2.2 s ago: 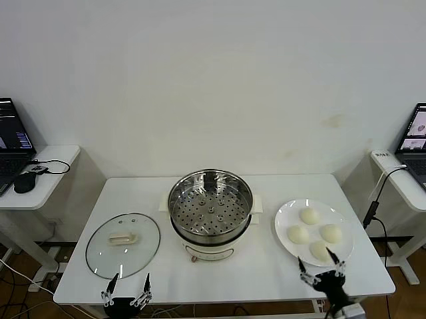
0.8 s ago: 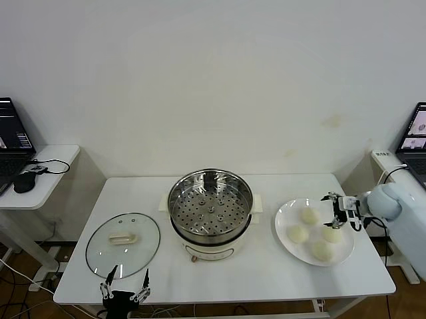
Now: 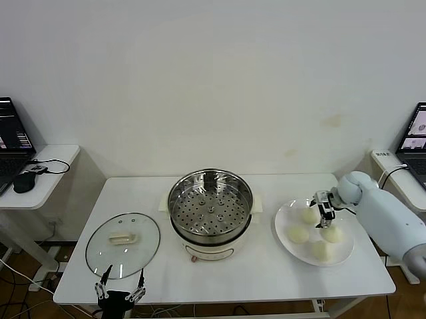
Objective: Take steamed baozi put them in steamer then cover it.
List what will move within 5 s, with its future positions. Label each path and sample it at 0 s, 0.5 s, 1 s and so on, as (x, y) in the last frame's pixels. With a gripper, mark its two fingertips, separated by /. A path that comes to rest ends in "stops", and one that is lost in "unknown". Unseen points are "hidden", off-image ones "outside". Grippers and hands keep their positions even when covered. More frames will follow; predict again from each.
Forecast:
white baozi: (310, 216) (310, 215) (311, 202) (266, 180) (223, 168) (210, 183) (210, 189) stops
robot's left gripper: (111, 265)/(142, 269) (110, 265)/(140, 268) (111, 264)/(142, 267) (110, 260)/(140, 264) (105, 259)/(136, 261) (102, 259)/(134, 260) (102, 258)/(134, 260) (104, 260)/(135, 262) (105, 258)/(137, 262) (104, 259)/(135, 263) (99, 261)/(130, 265)
robot's right gripper: (311, 209)/(315, 228) (310, 210)/(314, 224) (310, 190)/(313, 205) (268, 150)/(272, 166) (212, 167)/(221, 181) (205, 183)/(218, 193) (203, 183)/(221, 194) (227, 162)/(242, 182) (290, 186)/(299, 211) (316, 216)/(322, 240) (308, 222)/(313, 245)

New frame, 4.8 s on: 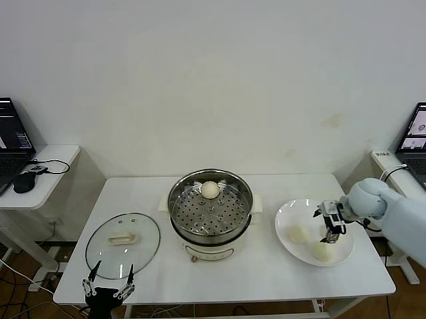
white baozi: (298, 234) (298, 234) (298, 233) (299, 224) (276, 190) (229, 179) (199, 194) (192, 203) stops
robot's right gripper: (313, 220)/(319, 243) (300, 224)/(305, 247) (297, 228)/(301, 246) (302, 220)/(306, 236) (277, 172)/(279, 191) (220, 172)/(222, 190) (199, 190)/(199, 207) (194, 196)/(194, 214) (207, 185)/(208, 208) (258, 185)/(265, 210) (313, 215)/(321, 241)

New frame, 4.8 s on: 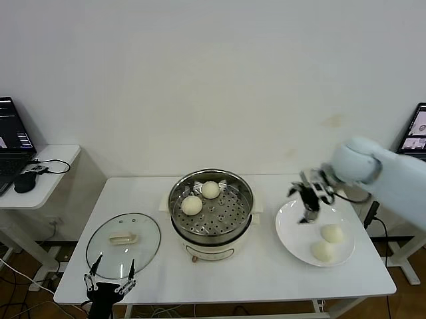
white baozi: (322, 251) (322, 251) (322, 251) (322, 251) (322, 249) (316, 239) (281, 202) (245, 177) (214, 199) (210, 215) (212, 220)
robot's left gripper: (101, 255)/(132, 259) (104, 255)/(136, 260) (104, 257)/(135, 261) (103, 258)/(134, 262) (104, 258)/(135, 262) (103, 257)/(134, 261) (102, 256)/(133, 260) (96, 257)/(127, 260) (91, 257)/(123, 260) stops
robot's right gripper: (292, 201)/(300, 227) (335, 237)/(343, 263) (334, 243)/(341, 269) (324, 238)/(329, 262) (321, 243)/(325, 262) (322, 235)/(326, 253) (300, 185)/(304, 203) (241, 168)/(248, 186) (205, 196)/(217, 211) (204, 211)/(220, 222) (204, 213)/(225, 225)

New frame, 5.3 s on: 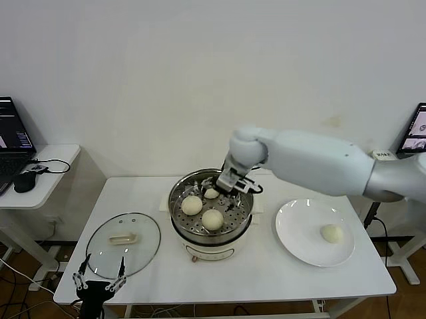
white baozi: (331, 233) (331, 233) (331, 233) (331, 233) (331, 233) (331, 233) (311, 214) (285, 191) (261, 175) (241, 191) (228, 201)
robot's left gripper: (90, 255)/(122, 258) (85, 247)/(118, 251) (88, 245)/(120, 249) (85, 246)/(118, 250) (84, 247)/(117, 251) (85, 247)/(118, 251) (85, 247)/(118, 250) (87, 244)/(120, 247) (85, 242)/(118, 246) (80, 244)/(114, 247) (80, 244)/(113, 247)
robot's right gripper: (204, 199)/(227, 214) (247, 174)/(261, 197) (307, 195)/(314, 219) (333, 212)/(338, 236) (331, 220)/(336, 242) (330, 227)/(335, 244) (334, 225)/(337, 239) (317, 188)/(320, 203) (257, 168)/(260, 184) (232, 185)/(233, 200) (230, 194)/(230, 210)

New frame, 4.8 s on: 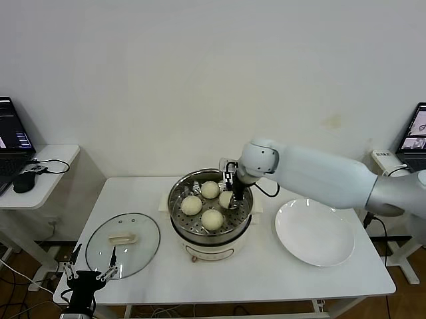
robot's left gripper: (80, 244)/(113, 247) (80, 244)/(113, 246) (80, 243)/(113, 246) (89, 243)/(121, 247) (94, 236)/(122, 246) (116, 235)/(127, 251) (118, 226)/(123, 242) (118, 217)/(122, 233) (118, 214)/(121, 230) (118, 218)/(120, 227) (116, 221)/(116, 223)
robot's right gripper: (231, 192)/(231, 208) (233, 186)/(233, 208) (243, 166)/(236, 190) (271, 156)/(251, 175) (326, 210)/(300, 216) (353, 239)/(325, 239) (359, 253)/(331, 252) (359, 259)/(330, 257) (356, 259)/(328, 258) (354, 259)/(326, 258) (351, 261)/(323, 260)

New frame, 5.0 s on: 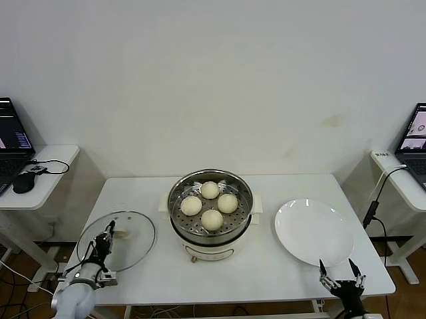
glass lid with cream handle: (116, 242) (106, 230) (119, 215) (153, 210) (188, 204) (200, 203) (206, 203) (210, 203) stops
robot's left gripper: (116, 221)/(116, 223) (100, 211)/(101, 213) (103, 191)/(104, 192) (140, 181)/(141, 183) (178, 178)/(178, 179) (203, 175)/(203, 177) (206, 176)/(206, 178) (207, 178)/(207, 180) (206, 178)/(207, 186) (181, 183)/(193, 202) (139, 216)/(170, 226)
robot's right gripper: (351, 261)/(323, 260) (345, 259)/(317, 260) (336, 261)/(308, 263) (323, 261)/(295, 265) (317, 259)/(290, 265) (317, 262)/(290, 268) (316, 263)/(290, 269) (317, 264)/(290, 270) (316, 264)/(289, 271) (318, 267)/(291, 274) (319, 266)/(292, 273)

